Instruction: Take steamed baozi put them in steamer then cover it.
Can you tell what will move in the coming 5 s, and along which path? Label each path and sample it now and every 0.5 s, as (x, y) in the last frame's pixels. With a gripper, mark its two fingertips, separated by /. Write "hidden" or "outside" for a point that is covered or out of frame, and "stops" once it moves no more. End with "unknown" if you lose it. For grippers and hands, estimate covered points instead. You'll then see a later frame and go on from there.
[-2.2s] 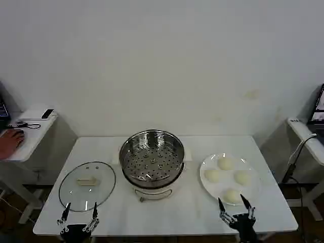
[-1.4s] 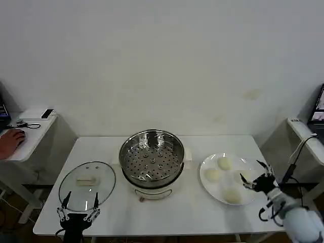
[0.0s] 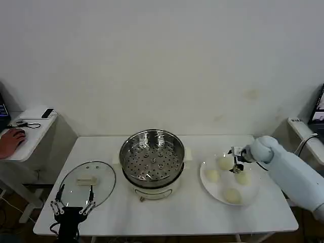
white baozi: (225, 164) (225, 164) (225, 164) (225, 164) (225, 164) (225, 164) (225, 164) (225, 156) (207, 135) (175, 129) (155, 139)
robot's right gripper: (227, 170)/(226, 156) (227, 172)/(226, 160) (227, 170)/(226, 158) (226, 170)/(225, 157) (227, 172)/(226, 158) (227, 172)/(226, 160) (227, 170)/(226, 160) (227, 161)/(226, 150) (205, 135)/(204, 123) (168, 136)/(163, 125) (156, 148)/(149, 139)

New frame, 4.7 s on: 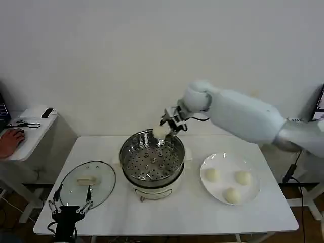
white baozi: (160, 132) (151, 143) stops
white baozi: (212, 175) (212, 175) (212, 175) (212, 175) (212, 175) (212, 175) (212, 175) (212, 175) (212, 175) (214, 169) (203, 154)
robot's left gripper: (66, 183)/(90, 184) (63, 183)/(88, 183) (61, 182)/(86, 182) (61, 181)/(86, 181) (64, 177)/(88, 178) (68, 173)/(92, 176) (64, 175)/(89, 177) (61, 176)/(86, 178) (61, 176)/(85, 178) (61, 176)/(86, 178) (62, 173)/(87, 175)
robot's right gripper: (160, 143)/(153, 132) (156, 150)/(148, 141) (158, 150)/(146, 140) (158, 143)/(147, 131) (188, 139)/(180, 124) (220, 167)/(215, 150) (223, 184)/(219, 168) (215, 184)/(211, 168) (211, 182)/(208, 170) (213, 178)/(210, 167) (210, 151)/(208, 139)

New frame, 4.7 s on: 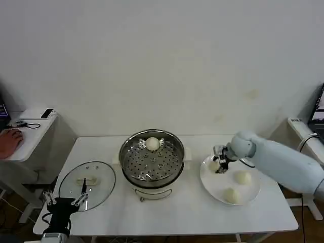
white baozi: (215, 166) (194, 146) (174, 131) (159, 140) (144, 150) (135, 156) stops
robot's left gripper: (61, 175)/(86, 177) (62, 172)/(87, 174) (58, 169)/(84, 171) (55, 168)/(81, 170) (56, 168)/(82, 170) (56, 167)/(82, 169) (58, 166)/(84, 168) (64, 167)/(89, 170) (68, 169)/(93, 172) (65, 172)/(89, 174) (65, 172)/(89, 175)
robot's right gripper: (215, 171)/(213, 159) (200, 140)/(198, 128) (161, 141)/(161, 128) (137, 157)/(137, 144) (132, 163)/(132, 150) (135, 159)/(135, 143) (165, 149)/(163, 133) (209, 166)/(206, 149) (235, 195)/(230, 177) (236, 202)/(231, 185) (233, 202)/(229, 188)

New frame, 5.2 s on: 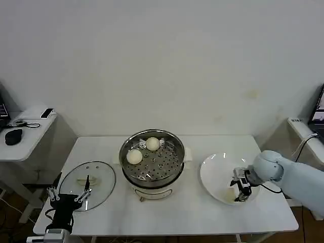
white baozi: (232, 195) (233, 192) (212, 170) (192, 148) (171, 135) (153, 157) (151, 167) stops
robot's left gripper: (65, 172)/(89, 174) (65, 171)/(90, 174) (64, 170)/(89, 172) (62, 172)/(87, 174) (56, 171)/(82, 173) (53, 172)/(79, 173) (51, 173)/(78, 174) (51, 172)/(77, 173) (54, 169)/(80, 170) (62, 167)/(87, 169) (63, 169)/(88, 171)
robot's right gripper: (232, 202)/(229, 190) (234, 198)/(231, 187) (230, 175)/(229, 164) (206, 142)/(204, 130) (167, 144)/(162, 133) (155, 166)/(148, 157) (158, 177)/(145, 164) (157, 170)/(145, 157) (175, 153)/(166, 137) (217, 163)/(213, 147) (243, 181)/(240, 165)

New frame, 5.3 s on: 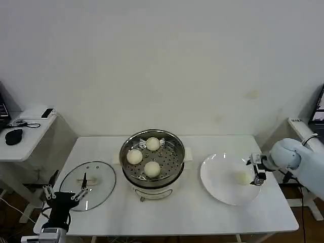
white baozi: (243, 177) (243, 177) (243, 176) (242, 173) (221, 151) (187, 134) (163, 144) (165, 152) stops
robot's left gripper: (61, 169)/(86, 172) (61, 169)/(86, 172) (59, 170)/(84, 172) (58, 170)/(84, 172) (59, 168)/(85, 170) (57, 166)/(83, 168) (55, 167)/(81, 169) (55, 167)/(81, 168) (55, 167)/(82, 168) (56, 168)/(82, 169) (53, 168)/(78, 169)
robot's right gripper: (248, 184)/(245, 168) (245, 185)/(242, 170) (240, 183)/(239, 172) (242, 180)/(241, 168) (225, 152)/(225, 140) (181, 139)/(181, 125) (159, 153)/(159, 140) (163, 159)/(164, 147) (165, 159)/(166, 143) (163, 148)/(166, 131) (163, 129)/(173, 114)

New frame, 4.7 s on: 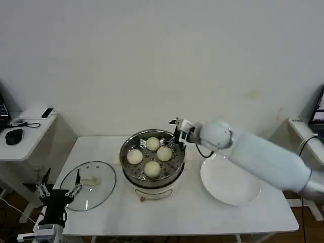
glass lid with cream handle: (87, 186) (87, 186) (87, 186) (87, 186) (87, 186) (87, 186) (88, 185) (88, 184) (87, 185) (77, 180) (59, 168)
robot's left gripper: (54, 167)/(79, 168) (52, 169)/(77, 172) (57, 173)/(74, 181) (68, 175)/(77, 185) (78, 175)/(85, 185) (82, 170)/(88, 180) (86, 171)/(86, 171) (88, 172)/(88, 172) (88, 172)/(88, 172) (79, 166)/(79, 166) (57, 154)/(57, 154)
robot's right gripper: (161, 140)/(166, 124) (175, 130)/(188, 117) (223, 152)/(241, 147) (241, 172)/(262, 169) (245, 181)/(266, 178) (246, 185)/(267, 184) (246, 187)/(267, 185) (242, 188)/(263, 186) (240, 188)/(261, 186) (238, 187)/(259, 185) (234, 187)/(255, 184)

